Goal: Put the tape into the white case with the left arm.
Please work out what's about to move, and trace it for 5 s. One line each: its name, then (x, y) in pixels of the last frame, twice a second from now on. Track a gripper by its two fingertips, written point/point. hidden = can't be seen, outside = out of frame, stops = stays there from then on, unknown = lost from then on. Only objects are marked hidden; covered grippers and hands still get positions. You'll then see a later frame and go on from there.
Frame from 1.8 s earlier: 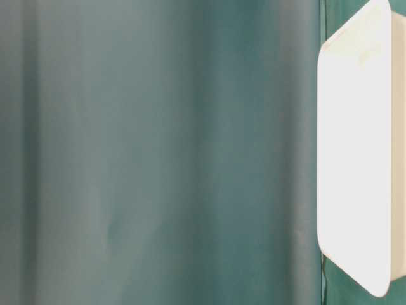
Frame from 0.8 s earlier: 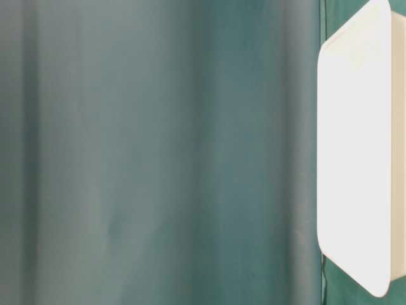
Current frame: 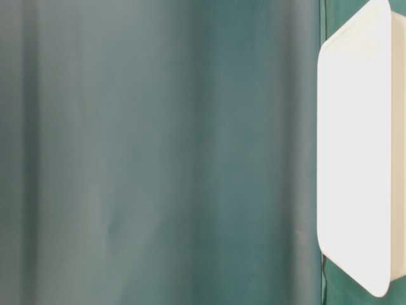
black robot gripper: outside (246, 294)/(259, 304) (296, 264)/(318, 294) (311, 278)/(332, 302) (318, 283)/(340, 304) (360, 273)/(391, 294) (398, 262)/(405, 282) (405, 260)/(405, 281) (405, 263)/(405, 279) (405, 269)/(405, 279) (383, 238)/(385, 246)

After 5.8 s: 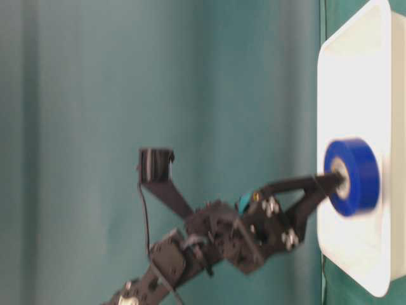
blue tape roll: (352, 177) (344, 105) (349, 71) (377, 73) (381, 71) stops
black robot gripper: (338, 176)/(343, 179) (331, 107)/(336, 109) (334, 74)/(338, 75) (339, 73)/(345, 77) (343, 89)/(349, 93) (333, 151)/(368, 153) outside outside outside outside (399, 275)/(405, 304)

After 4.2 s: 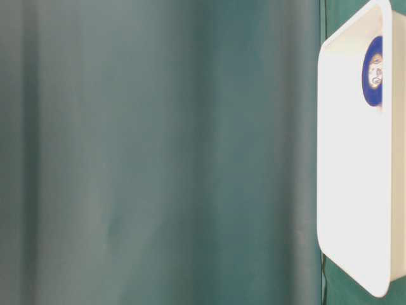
black robot gripper: outside outside (399, 275)/(405, 304) (403, 162)/(405, 182) (405, 95)/(405, 108) outside outside outside outside (405, 85)/(405, 93) (392, 124)/(394, 127)

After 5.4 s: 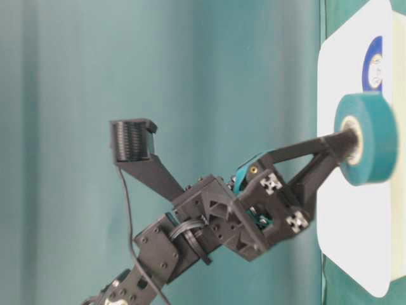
teal tape roll: (366, 139) (340, 151) (353, 151) (362, 152) (372, 153) (380, 154) stops
black robot gripper: (348, 137)/(357, 139) (329, 151)/(335, 152) (342, 151)/(347, 152) (325, 190)/(337, 195) (309, 230)/(326, 238) (296, 262)/(318, 273) outside outside outside outside outside

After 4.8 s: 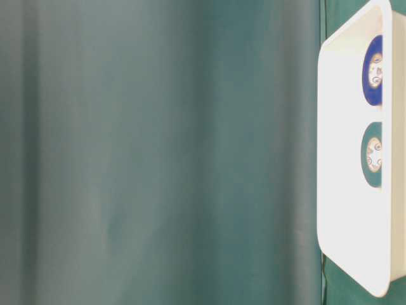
white tape roll: hidden hidden hidden hidden hidden hidden hidden hidden hidden (396, 255) (375, 246)
black robot gripper: outside outside outside outside outside outside outside outside outside (374, 234)/(393, 248) (356, 231)/(370, 241)

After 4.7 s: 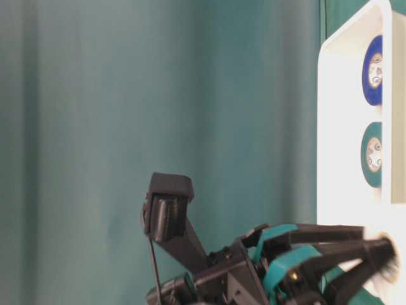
white tape roll: (396, 255) (363, 241) (344, 232) (358, 228) (378, 222) stops
black robot gripper: (374, 234)/(393, 248) (346, 229)/(358, 236) (330, 227)/(338, 229) (328, 228)/(342, 231) (317, 251)/(341, 257) (304, 292)/(330, 304) outside outside outside outside outside

